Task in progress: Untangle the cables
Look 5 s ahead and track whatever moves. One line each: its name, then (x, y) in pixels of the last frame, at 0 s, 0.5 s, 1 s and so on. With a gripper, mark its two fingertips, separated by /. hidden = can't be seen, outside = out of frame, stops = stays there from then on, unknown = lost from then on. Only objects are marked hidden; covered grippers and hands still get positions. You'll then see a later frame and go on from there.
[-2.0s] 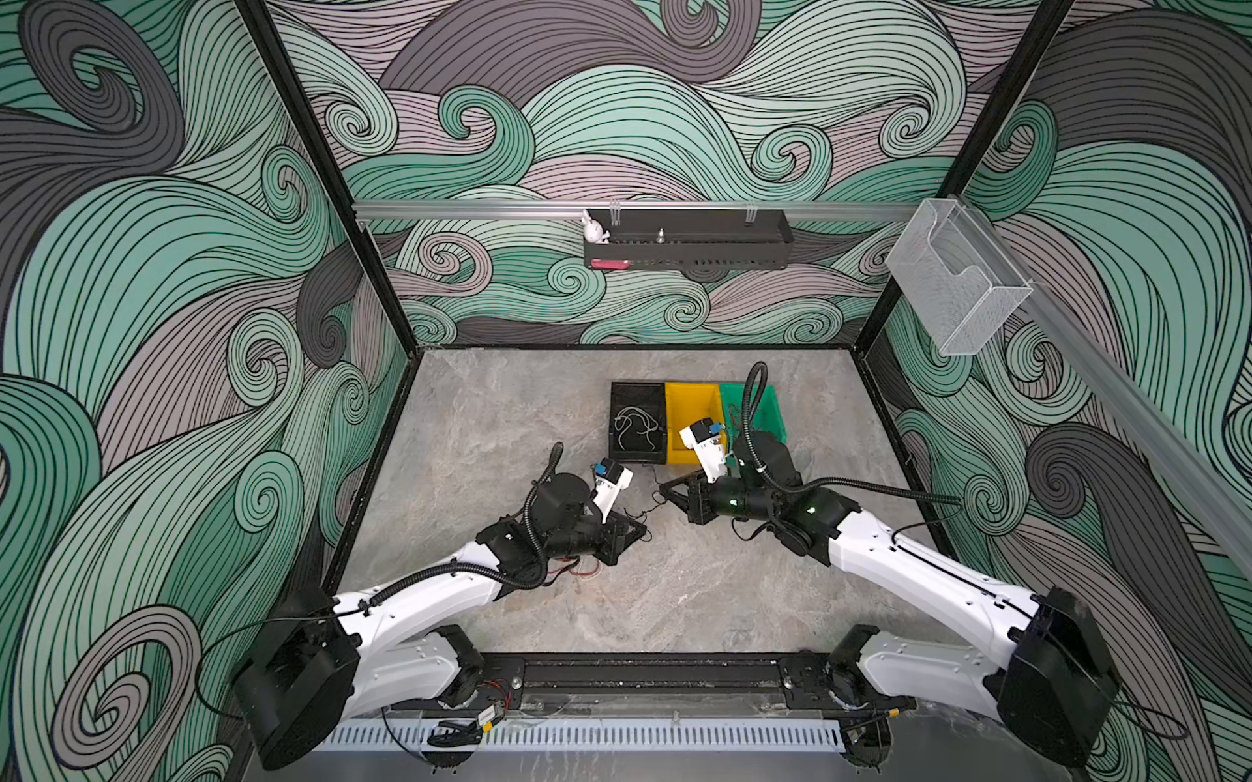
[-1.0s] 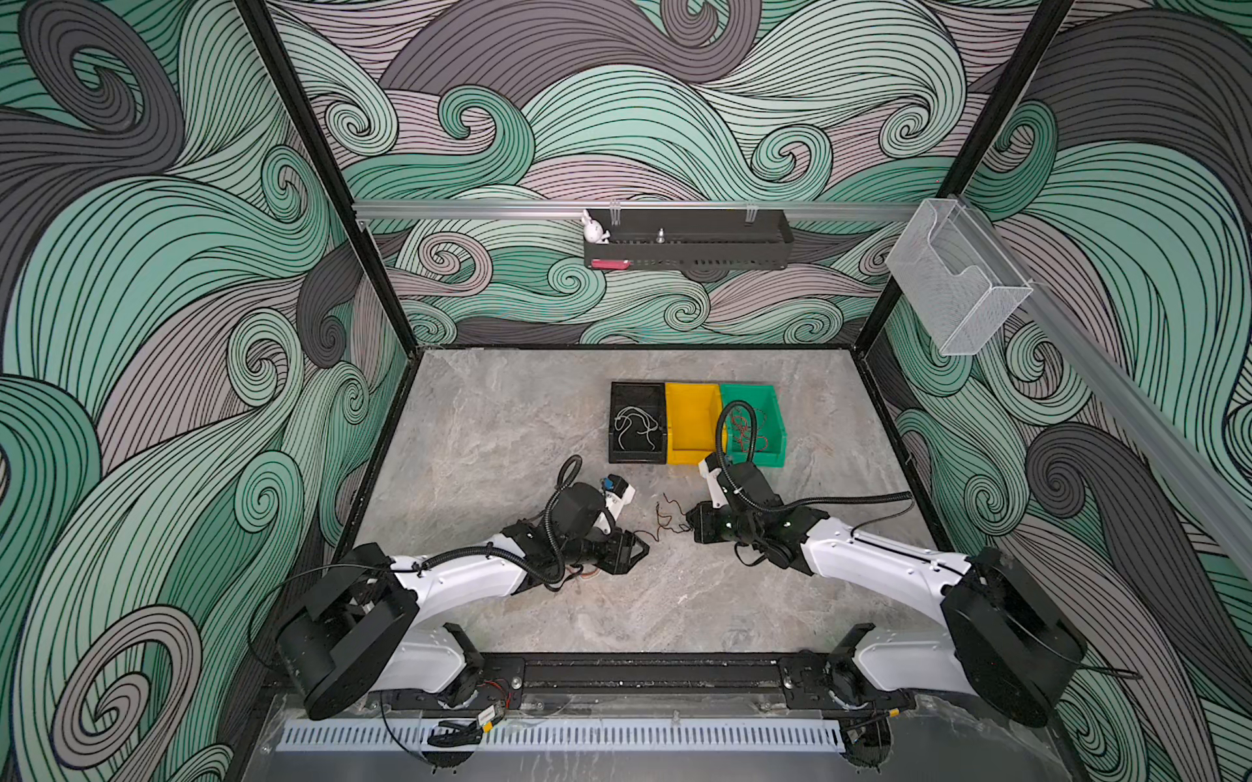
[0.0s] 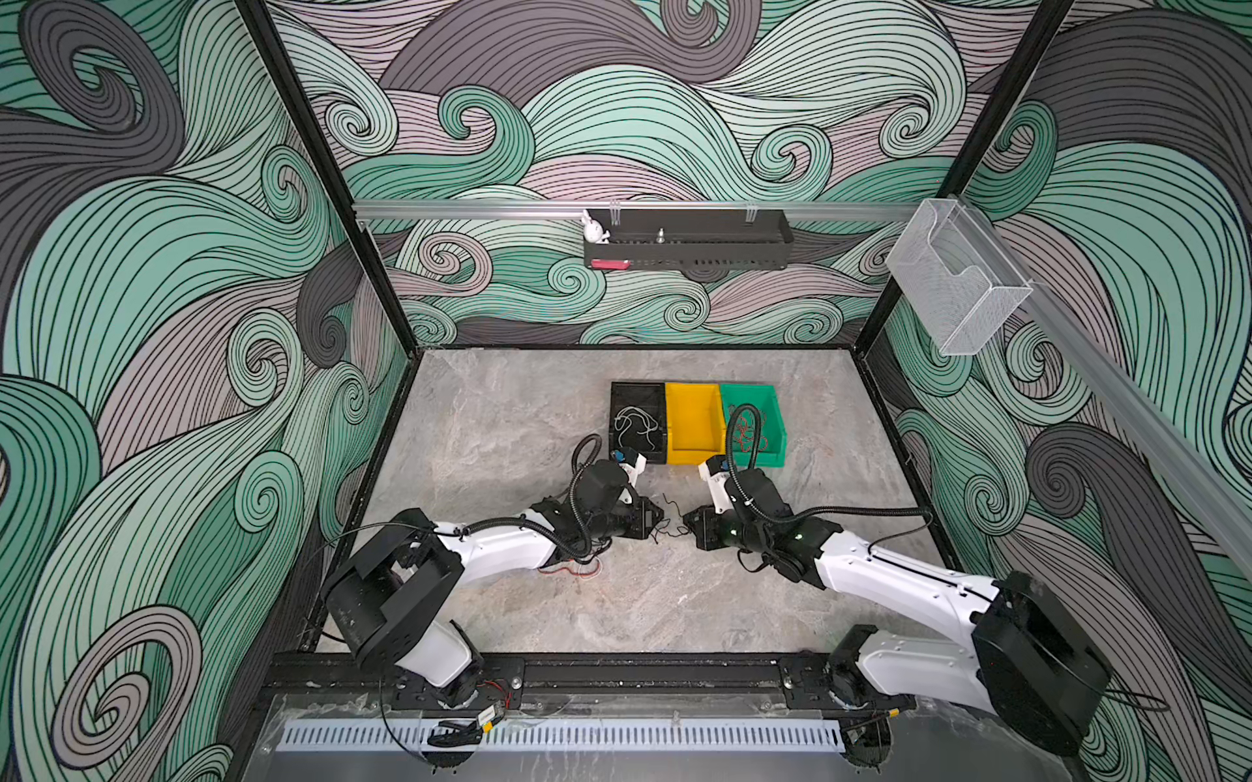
black cable: (671, 522) (666, 533) (662, 543) (653, 551) (645, 548) (639, 549) (634, 551) stops
left gripper: (665, 510)/(659, 524) (656, 518)/(653, 533) (652, 526)/(648, 540) (642, 534)/(638, 549) (634, 537)/(630, 553) (624, 539)/(620, 555) (614, 542)/(610, 557) (610, 545)/(606, 559) stops
right gripper: (683, 516)/(687, 524) (680, 524)/(684, 533) (676, 531)/(680, 540) (659, 545)/(663, 557) (658, 545)/(662, 557) (663, 543)/(667, 555) (669, 540)/(675, 553) (647, 536)/(653, 552) (642, 544)/(648, 560) (650, 545)/(656, 557) (679, 534)/(683, 542)

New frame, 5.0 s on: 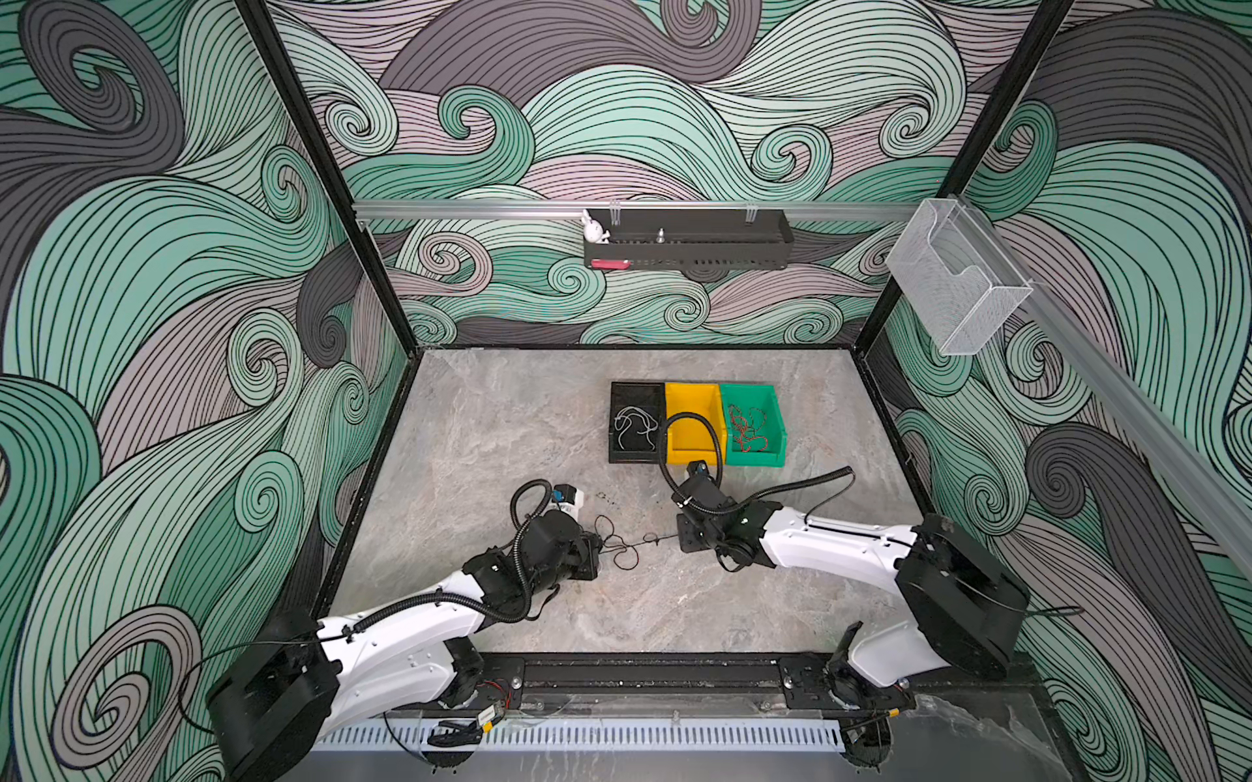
black cable: (630, 545) (638, 542) (630, 545) (626, 548) (611, 546) (606, 543) (617, 542) (632, 541) (645, 539) (659, 538) (661, 538)
left gripper: (601, 547)/(599, 555) (603, 545)/(599, 555) (610, 549)/(604, 561) (612, 538)/(604, 556) (592, 541)/(586, 558) (578, 547)/(573, 561) (568, 551)/(563, 564) (566, 549)/(562, 563) (570, 543)/(565, 559) (574, 537)/(569, 556) (588, 534)/(582, 551)
right gripper: (679, 534)/(683, 542) (689, 528)/(691, 536) (669, 528)/(675, 542) (645, 539)/(653, 553) (614, 550)/(624, 563) (610, 555)/(619, 568) (640, 551)/(648, 562) (669, 543)/(674, 554) (689, 534)/(692, 546) (708, 524)/(710, 537) (706, 513)/(709, 528)

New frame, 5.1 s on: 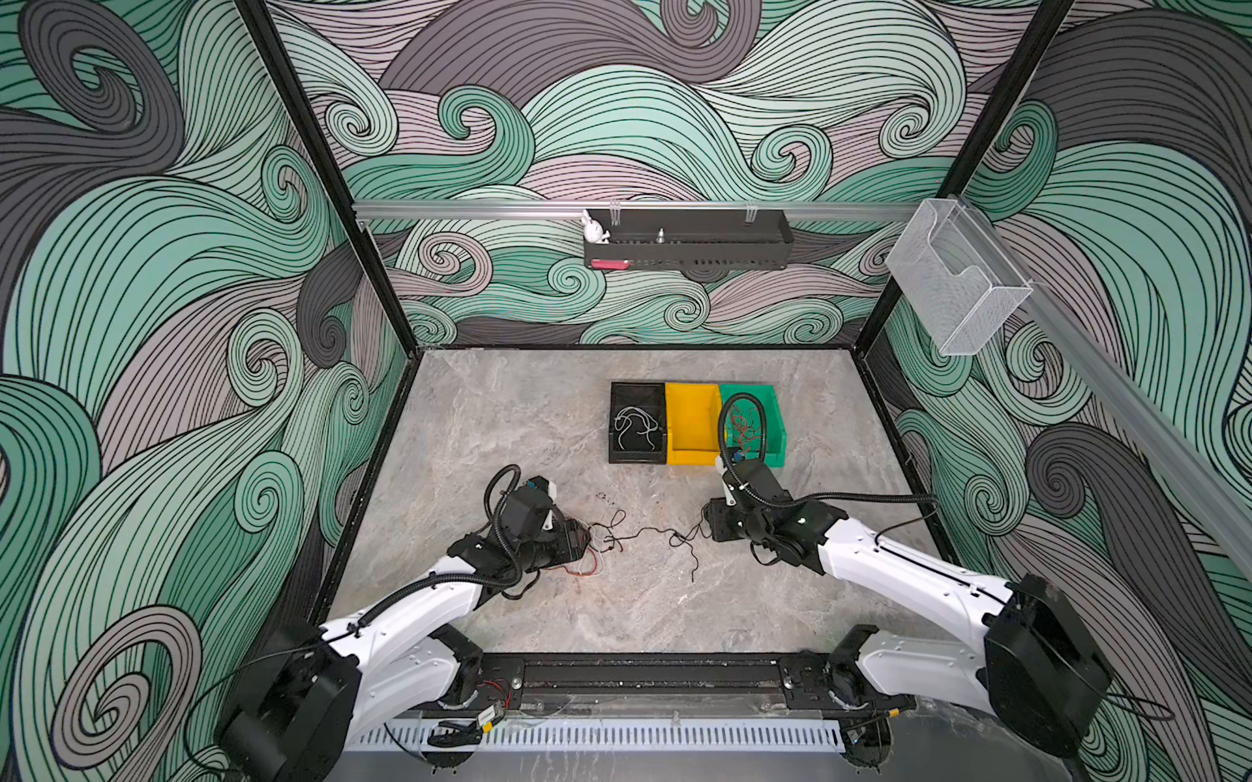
black cable: (661, 538) (655, 538) (653, 538) (653, 538) (651, 536) (652, 531) (656, 533) (672, 529) (699, 519) (691, 529) (675, 540)
right gripper: (704, 510)/(708, 526) (664, 529)/(672, 544) (656, 534)/(665, 547) (656, 533)/(666, 547) (662, 528)/(670, 542) (668, 522)/(674, 533) (669, 520)/(675, 530) (688, 514)/(692, 522) (726, 512)/(728, 522) (710, 518)/(714, 527) (684, 524)/(690, 533)

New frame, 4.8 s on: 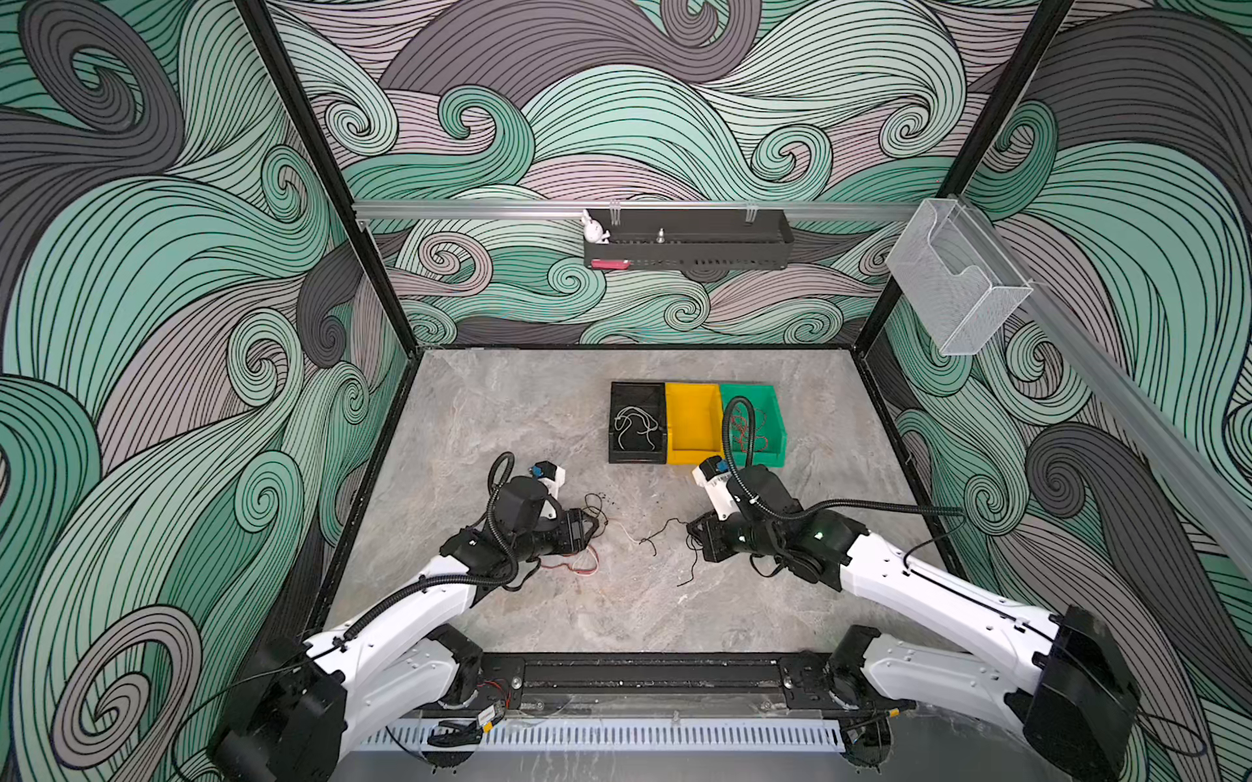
black cable: (677, 542) (673, 538) (671, 538) (671, 538) (702, 513) (708, 498) (698, 468) (691, 423) (692, 411) (696, 417) (696, 421)
left gripper: (599, 518)/(593, 536) (634, 528)/(626, 538) (634, 522)/(626, 533) (623, 529)/(617, 539) (617, 530)/(611, 541) (614, 532)/(608, 544) (614, 534)/(608, 546) (614, 534)/(607, 547) stops
right gripper: (687, 526)/(692, 536) (681, 520)/(687, 530) (679, 519)/(683, 527) (681, 516)/(685, 524) (712, 502)/(715, 512) (718, 488)/(720, 498) (707, 454)/(709, 463) (698, 406)/(701, 414) (698, 392)/(702, 400) (708, 405)/(710, 414) (707, 413)/(709, 423)

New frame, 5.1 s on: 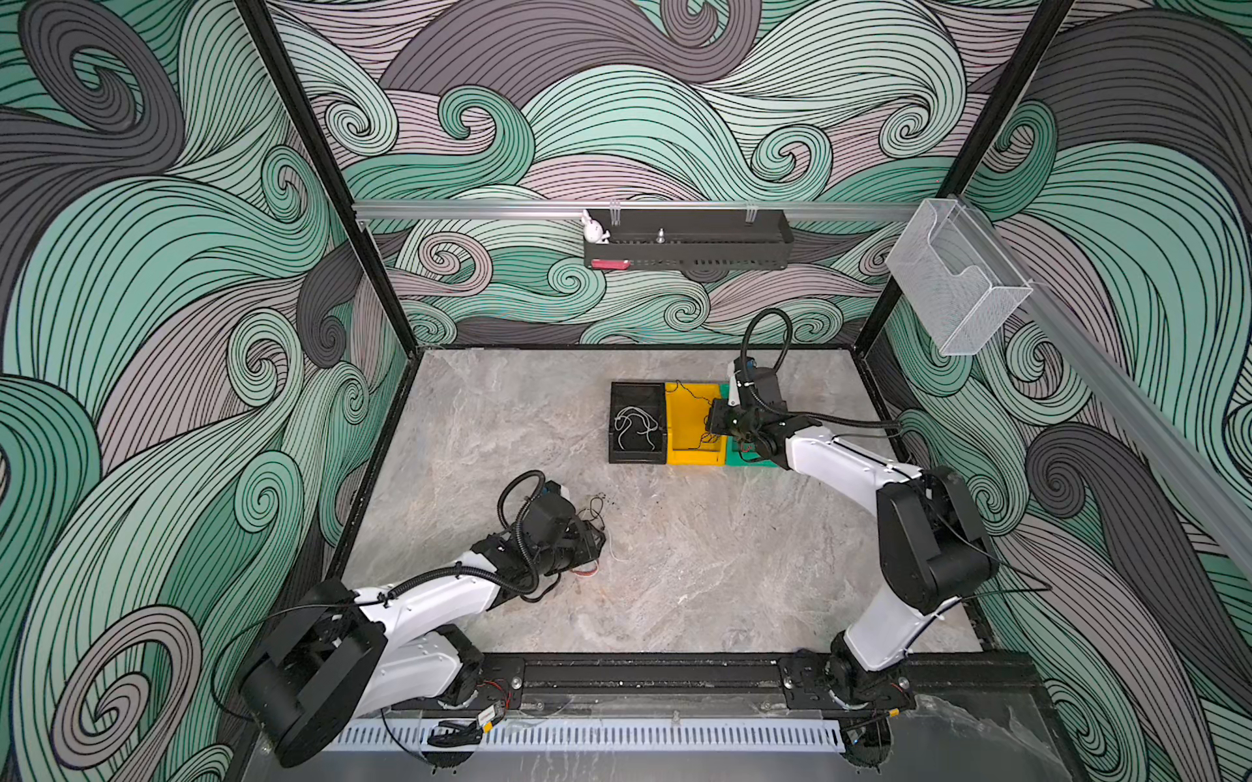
white cable: hidden hidden (585, 536) (585, 536) (585, 536) (585, 536) (585, 536) (585, 536) (587, 535) (593, 534) (612, 520)
left gripper: (604, 536)/(597, 549) (601, 532)/(595, 547) (595, 530)/(589, 546) (589, 530)/(583, 545) (583, 528)/(577, 547) (577, 536)/(571, 553) stops
right gripper: (706, 414)/(708, 424) (710, 418)/(712, 430) (693, 409)/(694, 422) (687, 405)/(687, 418) (696, 397)/(698, 413) (665, 473)/(673, 487) (641, 497)/(649, 510) (617, 521)/(625, 533) (604, 538)/(611, 549) (606, 545)/(612, 553) (639, 523)/(643, 530)

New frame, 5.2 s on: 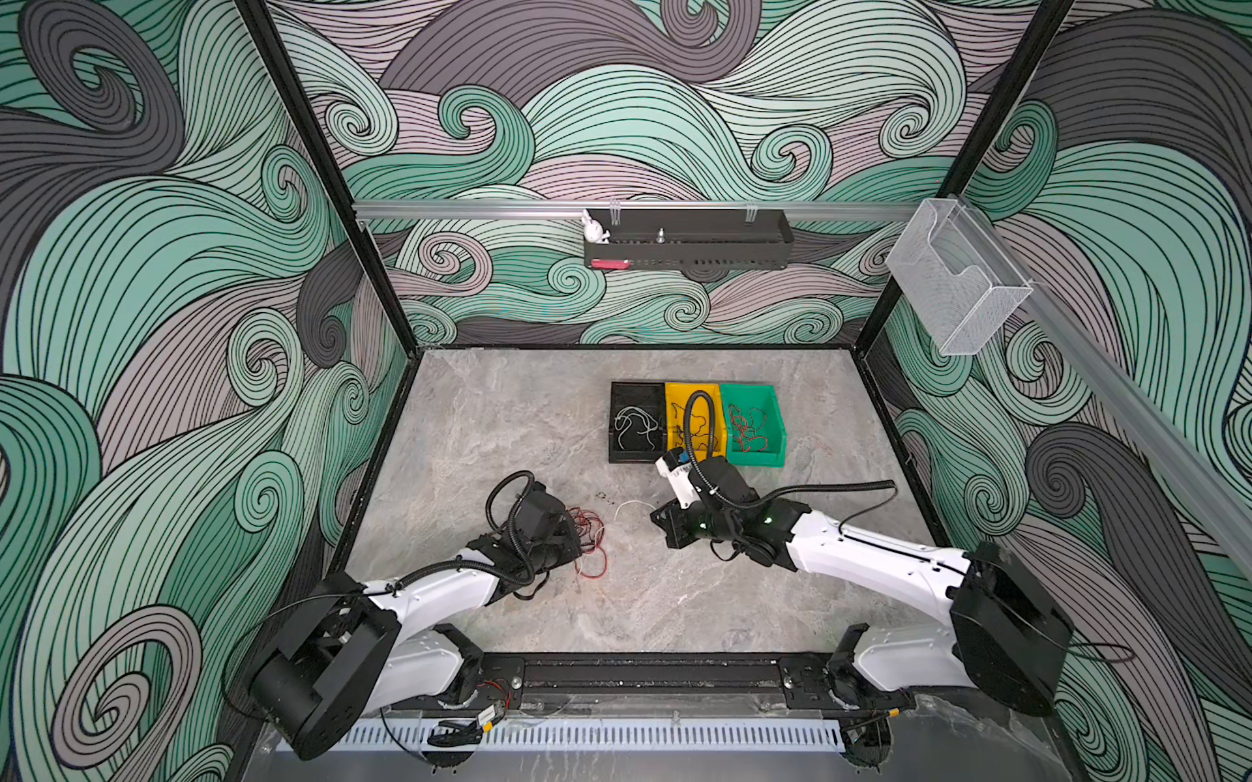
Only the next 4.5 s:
white cable: (620, 514) (622, 512) (624, 510) (627, 507) (633, 502) (649, 495) (669, 487) (687, 482) (700, 478) (708, 473)
right gripper: (651, 514)/(655, 520) (652, 513)/(656, 519) (653, 511)/(657, 517) (656, 507)/(659, 513) (667, 493)/(669, 499) (697, 473)/(699, 479) (734, 460)/(736, 466) (770, 448)/(770, 454) (795, 438)/(795, 444) (804, 434)/(804, 440)

